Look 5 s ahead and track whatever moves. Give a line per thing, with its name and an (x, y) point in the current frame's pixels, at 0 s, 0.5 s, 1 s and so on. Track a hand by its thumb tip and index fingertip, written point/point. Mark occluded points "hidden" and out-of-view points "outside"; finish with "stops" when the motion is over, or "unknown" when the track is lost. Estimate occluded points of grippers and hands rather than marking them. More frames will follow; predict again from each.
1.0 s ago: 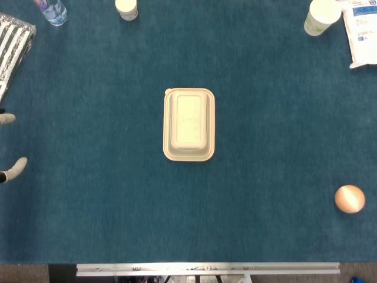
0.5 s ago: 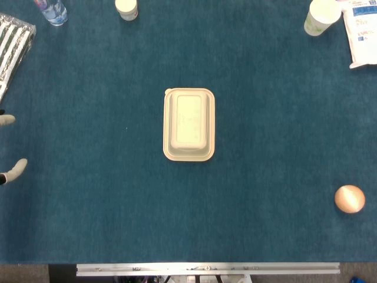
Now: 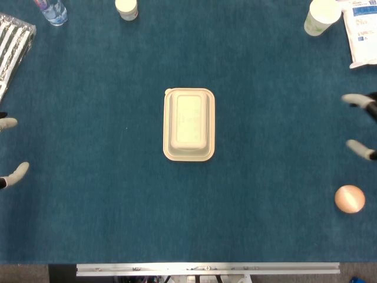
left robot hand: (27, 164)/(16, 123) (18, 169)/(5, 129) (12, 170)/(1, 131) (5, 170)/(0, 132) (3, 171)/(0, 132) (2, 171)/(0, 132) (1, 171)/(0, 132) (6, 168)/(0, 129) (16, 163)/(7, 124) (25, 163)/(18, 124) (29, 164)/(22, 124)
right robot hand: (349, 142)/(343, 98) (260, 141)/(261, 126) (204, 133)/(228, 138) (174, 133)/(198, 137) (169, 134)/(191, 137) (168, 130)/(190, 134) (170, 128)/(193, 131) (213, 116)/(237, 124) (310, 114)/(317, 109) outside outside

